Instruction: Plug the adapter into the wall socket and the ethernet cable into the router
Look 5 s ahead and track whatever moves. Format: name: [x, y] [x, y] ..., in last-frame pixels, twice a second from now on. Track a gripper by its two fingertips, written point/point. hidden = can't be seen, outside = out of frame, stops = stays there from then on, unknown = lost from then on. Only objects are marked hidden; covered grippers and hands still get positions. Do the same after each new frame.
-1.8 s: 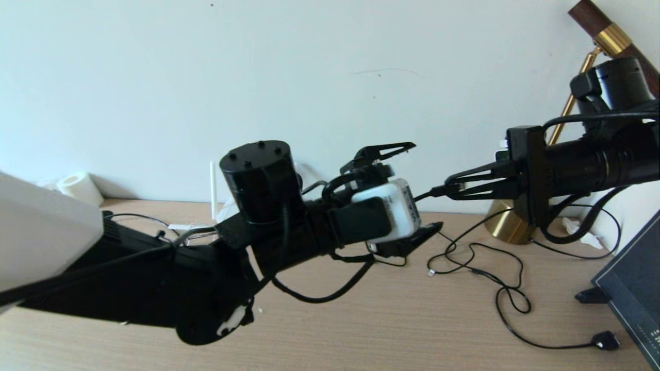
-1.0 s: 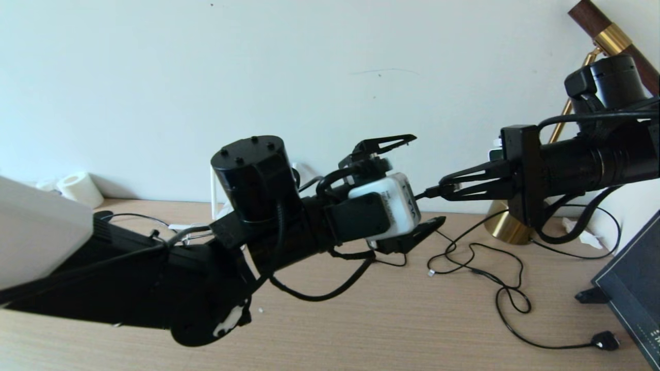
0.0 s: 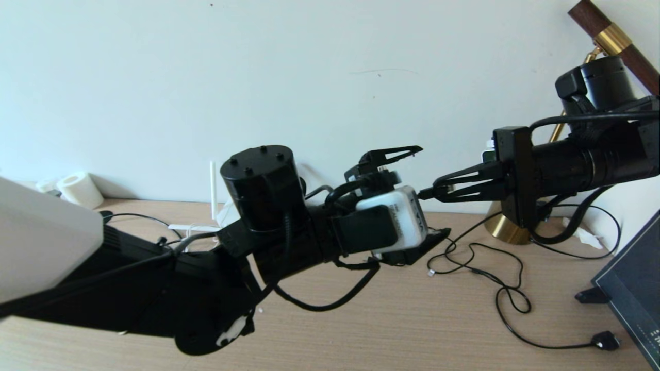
black ethernet cable: [219, 242] [219, 242] [219, 243] [216, 244] [195, 247] [170, 253] [158, 263] [151, 271] [145, 277] stops
left gripper: [423, 148]/[451, 230] [429, 172]/[442, 209] [431, 189]/[435, 200] [428, 191]/[431, 201] [381, 195]/[385, 203] [316, 224]/[321, 231] [279, 270]/[284, 276] [250, 299]/[257, 304] [227, 318]/[235, 321] [224, 312]/[232, 314] [227, 307]/[235, 309]
right gripper: [433, 183]/[436, 197] [433, 183]/[436, 197] [433, 181]/[437, 201] [433, 173]/[439, 213] [470, 198]/[493, 241] [514, 235]/[552, 264] outside outside outside outside outside

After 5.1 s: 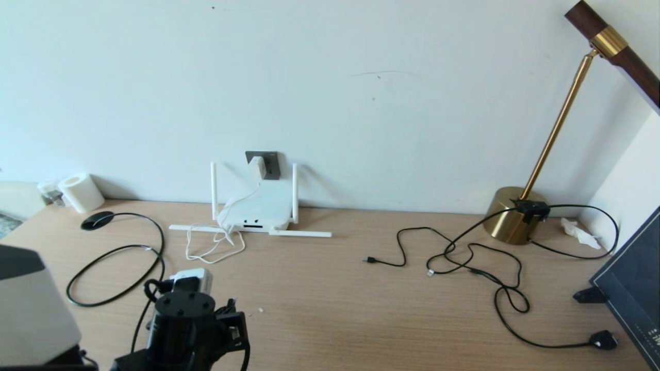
black ethernet cable: [141, 279] [142, 276] [141, 274] [140, 271] [140, 268] [139, 266] [141, 265] stops
left gripper: [227, 306]/[235, 308] [240, 275]/[248, 278] [230, 257]/[237, 259] [234, 254]/[241, 256] [237, 249]/[244, 252] [239, 246]/[246, 249] [245, 242]/[252, 245] [249, 238]/[256, 240] stops

